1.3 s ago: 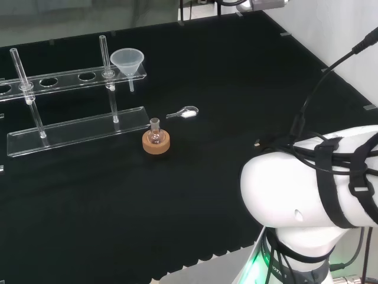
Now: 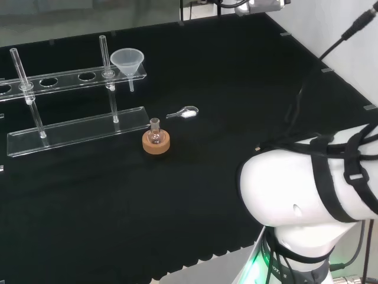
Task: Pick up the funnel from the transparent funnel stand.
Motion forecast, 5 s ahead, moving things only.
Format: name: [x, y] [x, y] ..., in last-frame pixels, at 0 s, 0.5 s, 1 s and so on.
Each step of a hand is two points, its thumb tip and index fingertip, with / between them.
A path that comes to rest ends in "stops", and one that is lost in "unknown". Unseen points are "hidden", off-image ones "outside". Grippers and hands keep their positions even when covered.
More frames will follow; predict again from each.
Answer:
robot hand: outside outside outside [125, 17]/[136, 1] [115, 32]/[128, 5] [111, 50]/[123, 14] [118, 72]/[123, 30] [127, 74]/[127, 32] [127, 75]/[127, 34] [125, 78]/[126, 38] [125, 79]/[125, 41]

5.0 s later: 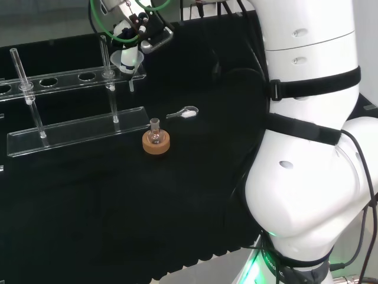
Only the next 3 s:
translucent plastic funnel: [128, 64] [128, 65] [128, 63] [128, 54] [131, 40] [138, 31] [145, 25]
robot hand: [125, 79]/[125, 41] [130, 76]/[124, 46] [132, 71]/[124, 47] [132, 63]/[125, 39] [135, 51]/[127, 26] [142, 43]/[134, 17] [149, 38]/[140, 12]

